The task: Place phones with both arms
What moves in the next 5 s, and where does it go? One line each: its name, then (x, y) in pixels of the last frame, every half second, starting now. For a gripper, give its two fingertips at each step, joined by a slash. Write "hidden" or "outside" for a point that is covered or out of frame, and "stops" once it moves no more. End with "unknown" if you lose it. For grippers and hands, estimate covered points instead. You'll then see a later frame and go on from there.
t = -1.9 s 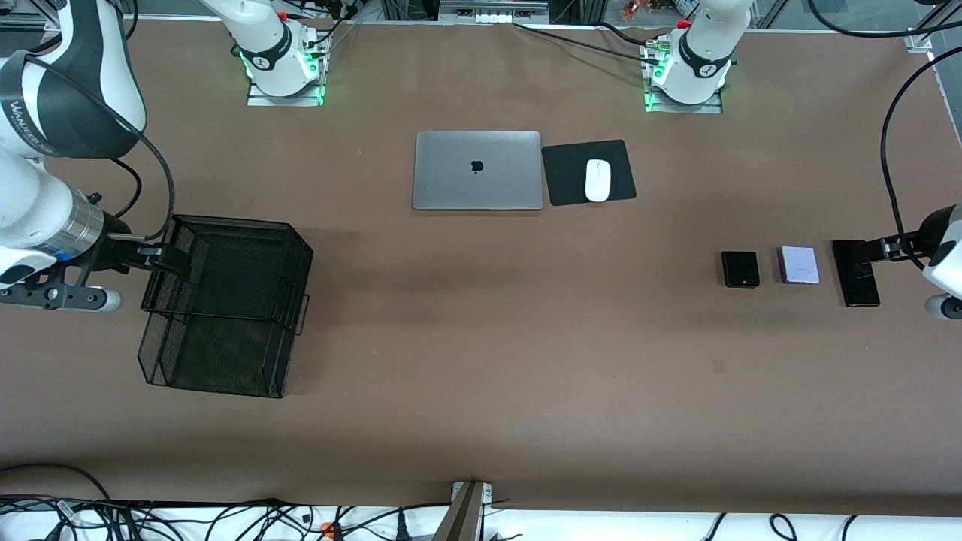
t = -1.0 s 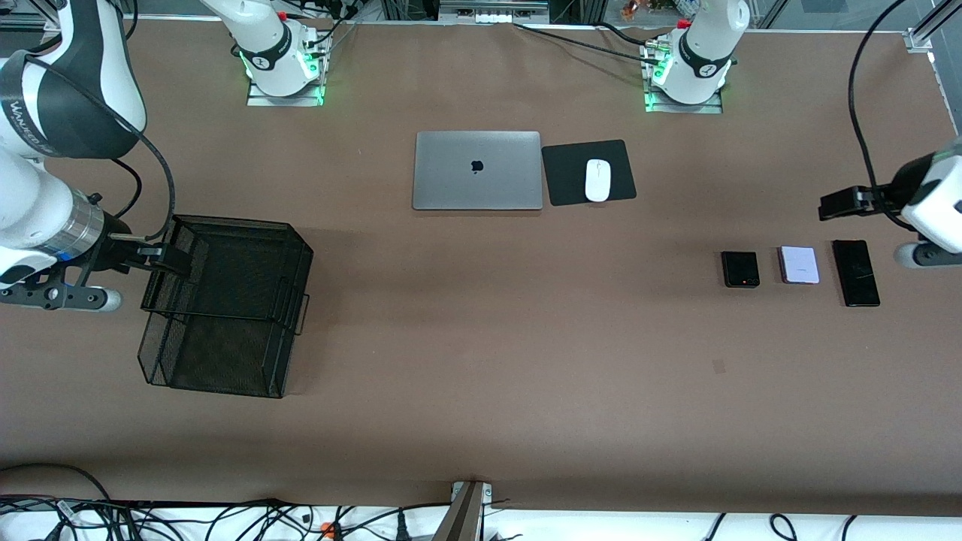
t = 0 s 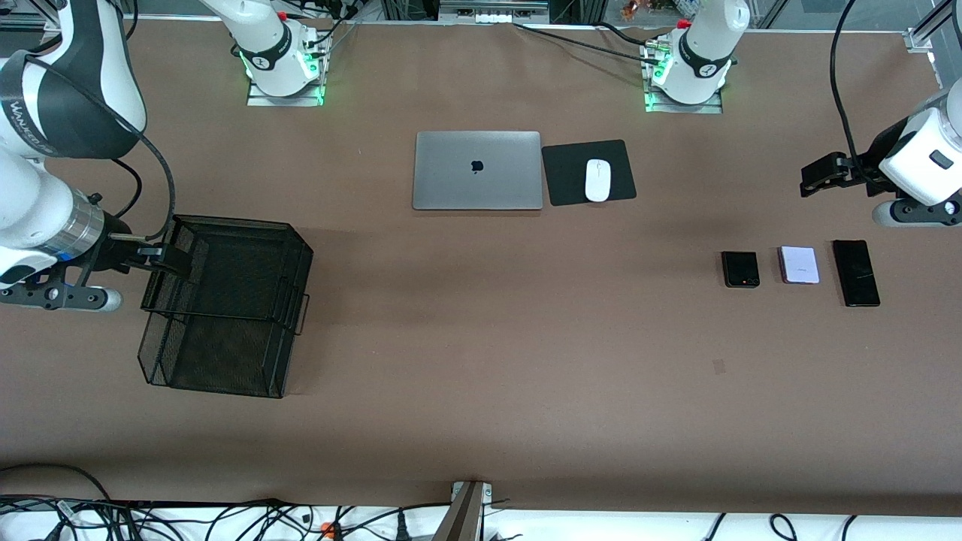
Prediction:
small black folded phone: (740, 269) (740, 269) (740, 269) (740, 269) (740, 269) (740, 269) (740, 269) (740, 269) (740, 269) (738, 269) (697, 281)
robot's left gripper: (803, 190)/(864, 190) (802, 189)/(862, 189) (804, 190)/(864, 191) (785, 231)/(836, 234) (767, 250)/(813, 253) (743, 263)/(785, 265) (732, 273)/(771, 274) (725, 278)/(762, 279) (725, 280)/(757, 280) (725, 280)/(755, 279) (679, 294)/(712, 289)

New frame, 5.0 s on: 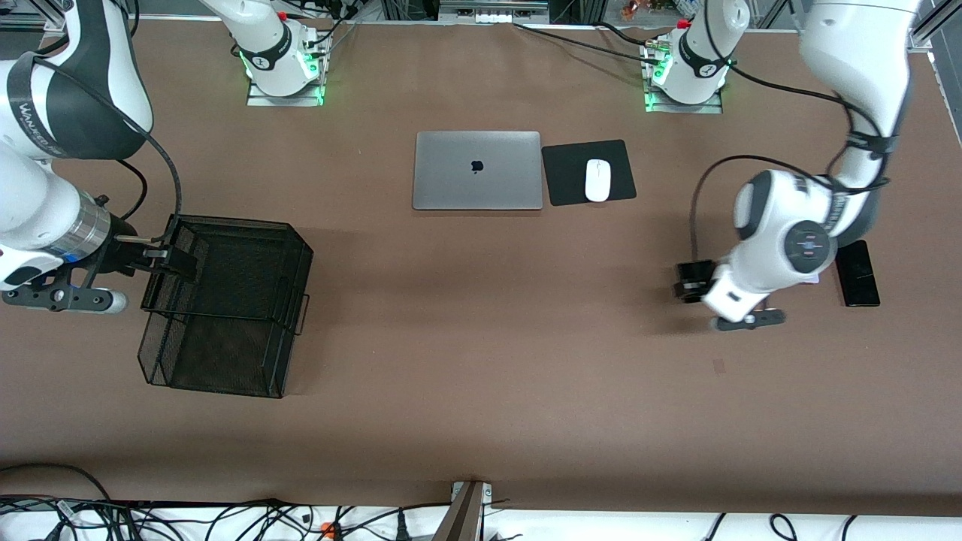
small black folded phone: (697, 281) hidden hidden (437, 264) (439, 276) stops
robot's left gripper: (680, 294)/(713, 289) (552, 298)/(586, 293) (447, 284)/(481, 284) (413, 266)/(445, 269) (420, 285)/(452, 285) (429, 302)/(467, 296) (476, 309)/(518, 296) (570, 288)/(612, 285) (703, 275)/(748, 280) (766, 280)/(809, 283) (789, 272)/(831, 273)
robot's right gripper: (136, 272)/(191, 277) (136, 272)/(191, 277) (137, 272)/(191, 277) (138, 273)/(192, 278) (144, 273)/(199, 277) (146, 273)/(201, 277) (167, 269)/(221, 271) (318, 254)/(369, 250) (382, 267)/(425, 262) (406, 272)/(446, 268) (418, 277)/(457, 274)

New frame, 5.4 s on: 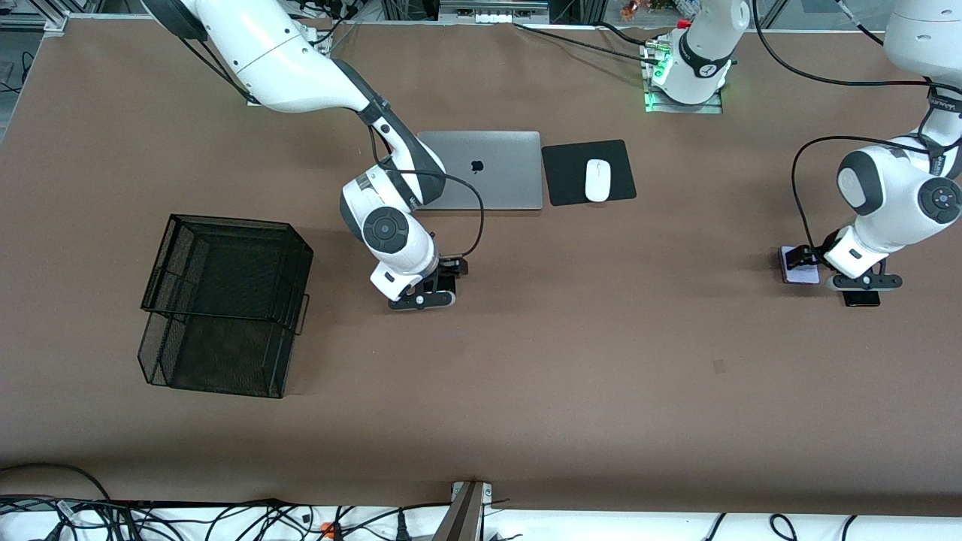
small black folded phone: (439, 280) (439, 280) (426, 282) (378, 282) (304, 267) (230, 252) (204, 262) (192, 270) (187, 273) (193, 278) (196, 277)
lilac folded phone: (798, 264) (798, 264) (796, 265) (781, 270) (747, 280) (712, 290) (632, 298) hidden hidden hidden hidden
robot's left gripper: (790, 267)/(829, 266) (785, 268)/(824, 267) (776, 271)/(814, 271) (774, 273)/(806, 273) (770, 272)/(802, 271) (715, 296)/(749, 291) (612, 309)/(646, 303) (517, 302)/(552, 297) (434, 284)/(469, 283) (432, 296)/(465, 293) (424, 298)/(460, 292)
robot's right gripper: (418, 278)/(456, 275) (423, 279)/(460, 276) (419, 284)/(450, 280) (347, 284)/(384, 287) (253, 231)/(296, 239) (195, 231)/(239, 238) (179, 258)/(220, 265) (185, 264)/(223, 271) (170, 268)/(205, 277) (175, 272)/(211, 281) (161, 281)/(204, 290)

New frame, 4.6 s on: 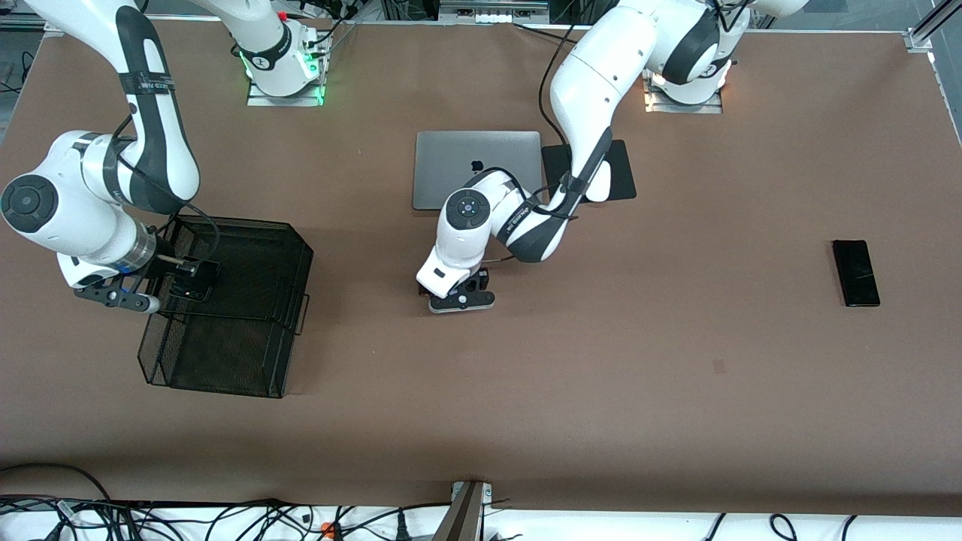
lilac folded phone: hidden hidden (443, 290) (443, 290) (443, 290) (443, 290) (443, 290) (420, 297) (376, 310) (295, 331) (222, 351)
robot's left gripper: (432, 296)/(465, 293) (423, 298)/(460, 292) (430, 307)/(468, 295) (501, 312)/(545, 297) (649, 300)/(698, 301) (774, 311)/(824, 324) (861, 284)/(913, 289) (846, 277)/(887, 274) (842, 274)/(881, 271) (837, 276)/(875, 272) (839, 277)/(870, 274)
robot's right gripper: (173, 272)/(211, 282) (160, 281)/(204, 290) (186, 277)/(235, 279) (302, 260)/(351, 257) (407, 283)/(449, 278) (421, 302)/(461, 296) (426, 300)/(465, 294) (428, 298)/(465, 291) (402, 308)/(438, 305) (262, 340)/(306, 338) (183, 350)/(228, 349)

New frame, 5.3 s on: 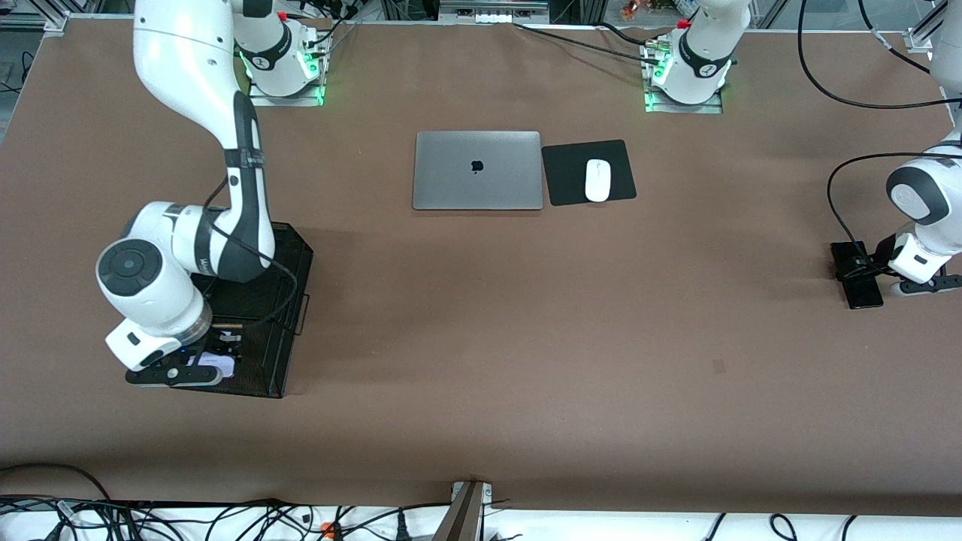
long black smartphone: (857, 275) (860, 277) (814, 298) (717, 305) (606, 300) (507, 293) (446, 285) (434, 284) stops
robot's left gripper: (840, 278)/(870, 274) (839, 278)/(869, 274) (821, 296)/(851, 295) (694, 318)/(727, 314) (591, 314)/(622, 305) (486, 299)/(519, 294) (429, 281)/(461, 283) (417, 280)/(448, 282) (418, 288)/(457, 286) (493, 317)/(537, 307) (638, 327)/(686, 319)
robot's right gripper: (193, 358)/(236, 358) (203, 350)/(242, 351) (203, 351)/(247, 353) (198, 356)/(245, 356) (180, 326)/(230, 325) (192, 293)/(242, 290) (196, 289)/(246, 287) (197, 288)/(246, 286) (197, 288)/(246, 286) (256, 271)/(306, 271) (379, 266)/(425, 269)

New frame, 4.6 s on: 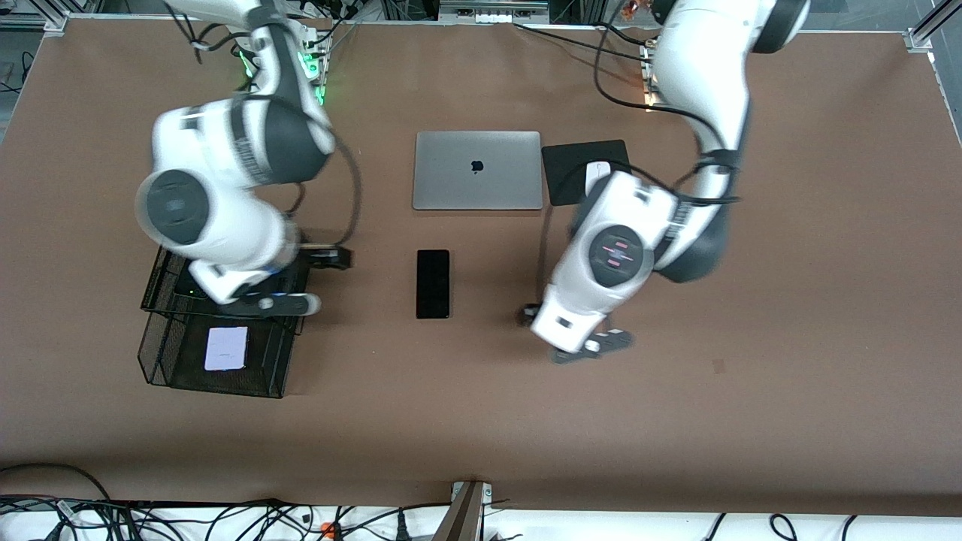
long black smartphone: (433, 284) (433, 284) (433, 284) (433, 284) (433, 284) (435, 285) (405, 294) (315, 285) (264, 263) (247, 262) (245, 263)
robot's left gripper: (529, 320)/(575, 309) (680, 327)/(729, 320) (772, 298)/(826, 295) (815, 253)/(872, 256) (826, 222)/(884, 226) (790, 215)/(844, 223) (791, 211)/(848, 218) (790, 208)/(847, 215) (799, 209)/(856, 215) (795, 209)/(852, 216) (788, 208)/(845, 215)
robot's right gripper: (290, 264)/(340, 265) (396, 272)/(439, 275) (409, 274)/(448, 275) (414, 277)/(452, 275) (415, 283)/(453, 280) (418, 290)/(449, 288) (401, 299)/(434, 299) (281, 285)/(320, 289) (233, 263)/(269, 269) stops

